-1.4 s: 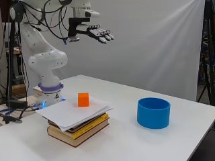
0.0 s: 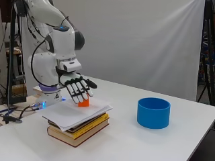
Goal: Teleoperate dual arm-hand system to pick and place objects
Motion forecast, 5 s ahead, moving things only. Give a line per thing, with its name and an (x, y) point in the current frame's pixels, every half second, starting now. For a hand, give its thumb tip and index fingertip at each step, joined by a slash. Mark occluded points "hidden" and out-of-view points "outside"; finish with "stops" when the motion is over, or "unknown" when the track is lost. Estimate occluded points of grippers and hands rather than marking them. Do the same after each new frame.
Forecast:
orange cube: (83, 100) (105, 80) (127, 61) (144, 74) (152, 84) (151, 108) (151, 113) stops
five-fingered robot hand: (96, 87)/(92, 96) (109, 74)/(114, 77) (123, 61)/(137, 58) (143, 77)/(154, 77) (151, 88)/(162, 88) (176, 83)/(186, 78) (154, 61)/(166, 58) (115, 46)/(122, 39) (95, 41)/(105, 32) (101, 39)/(108, 32) (104, 42)/(110, 36)

